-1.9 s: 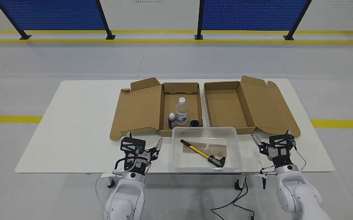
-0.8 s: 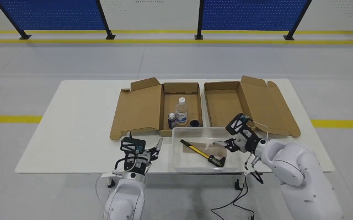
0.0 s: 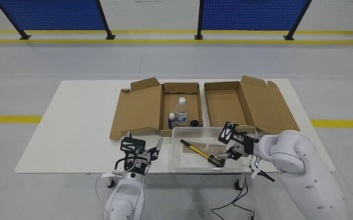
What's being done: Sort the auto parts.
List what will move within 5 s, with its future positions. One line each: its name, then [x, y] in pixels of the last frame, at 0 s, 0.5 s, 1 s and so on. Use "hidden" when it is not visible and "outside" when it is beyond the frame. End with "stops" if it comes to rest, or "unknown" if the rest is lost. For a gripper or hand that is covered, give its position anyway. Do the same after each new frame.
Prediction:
robot's right gripper: [226, 143] [215, 132] [209, 138] [209, 138] [212, 147] [214, 147] [213, 148] [211, 153] [212, 155] [211, 157] [211, 158]

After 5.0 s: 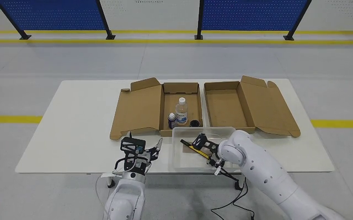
yellow and black caliper: [206, 156] [206, 154] [205, 149] [204, 143] [203, 137] [204, 132] [199, 121] [216, 110] [233, 100] [241, 98] [243, 103]
robot's right gripper: [211, 158] [211, 156] [210, 150] [212, 148] [210, 141] [210, 137] [206, 129] [207, 126] [227, 107] [253, 107] [249, 112]

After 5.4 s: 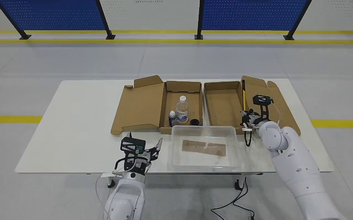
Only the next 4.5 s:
yellow and black caliper: [244, 106] [243, 107] [238, 115] stops
robot's right gripper: [247, 113] [246, 114] [244, 112] [229, 111] [213, 133] [211, 138] [211, 138] [217, 117] [245, 110] [246, 110]

